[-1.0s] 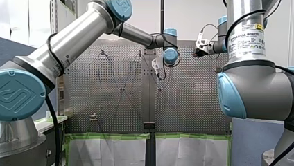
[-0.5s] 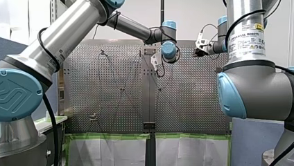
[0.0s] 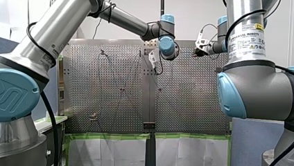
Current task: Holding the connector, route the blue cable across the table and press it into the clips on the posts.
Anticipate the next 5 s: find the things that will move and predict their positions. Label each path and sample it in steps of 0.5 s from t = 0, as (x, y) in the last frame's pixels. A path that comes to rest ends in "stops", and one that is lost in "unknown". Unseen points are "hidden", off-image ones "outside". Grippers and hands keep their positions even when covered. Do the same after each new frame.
robot's left gripper: (172, 55) (167, 45) (161, 36) (152, 32) (151, 41) (149, 50) (144, 63) (138, 75) (132, 85) stops

